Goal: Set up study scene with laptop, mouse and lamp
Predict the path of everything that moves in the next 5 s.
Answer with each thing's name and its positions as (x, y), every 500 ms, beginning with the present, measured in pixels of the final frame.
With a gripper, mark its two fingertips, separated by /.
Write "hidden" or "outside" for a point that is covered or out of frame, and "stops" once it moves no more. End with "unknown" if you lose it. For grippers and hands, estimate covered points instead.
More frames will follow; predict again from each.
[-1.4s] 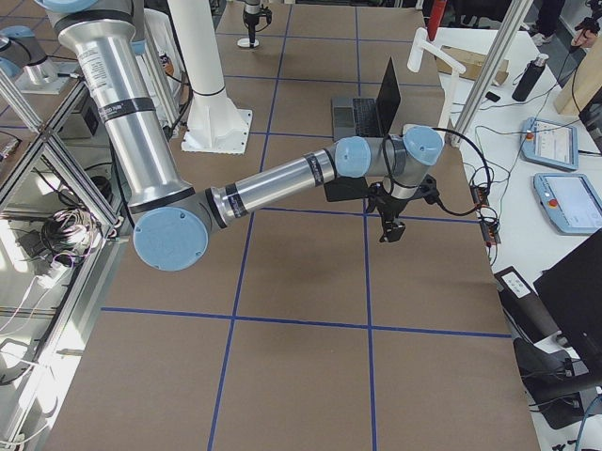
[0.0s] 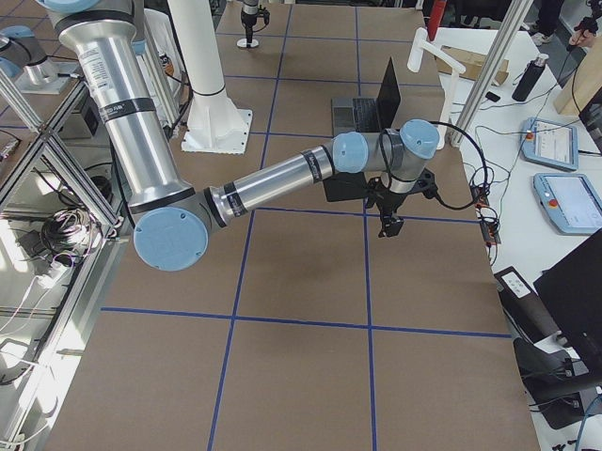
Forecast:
white computer mouse: (247, 43) (245, 44) (242, 44) (239, 45) (240, 50) (243, 57) (257, 75) (274, 96) (294, 118) (314, 141) hidden
robot's left gripper: (242, 34)/(243, 43) (242, 36)/(243, 43) (239, 37)/(240, 43) (234, 40)/(235, 44) (233, 41)/(236, 45) (237, 55)/(240, 58) (250, 70)/(253, 72) (269, 90)/(272, 93) (289, 110)/(291, 114) (313, 134)/(315, 141) (327, 151)/(327, 161)

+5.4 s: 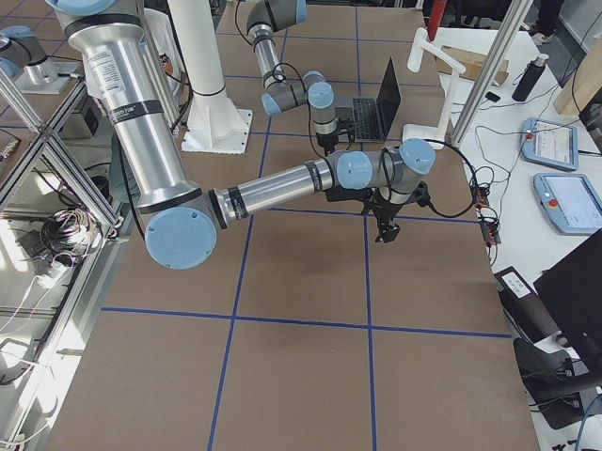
robot's left gripper: (330, 159)/(330, 169) (333, 162)/(334, 172) (336, 162)/(337, 172) (339, 160)/(340, 171) (340, 159)/(341, 171) (342, 158)/(343, 170) (344, 145)/(346, 158) (339, 112)/(339, 123) (337, 65)/(334, 73) (339, 18)/(334, 25) outside/(328, 1)

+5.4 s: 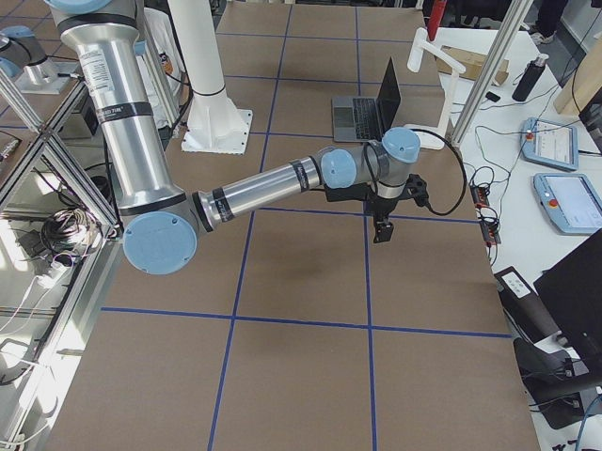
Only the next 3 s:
robot's right gripper: (368, 216)/(377, 241) (365, 218)/(372, 244) (365, 218)/(370, 245) (362, 221)/(367, 248) (353, 236)/(358, 264) (352, 242)/(357, 272) (351, 247)/(357, 276)

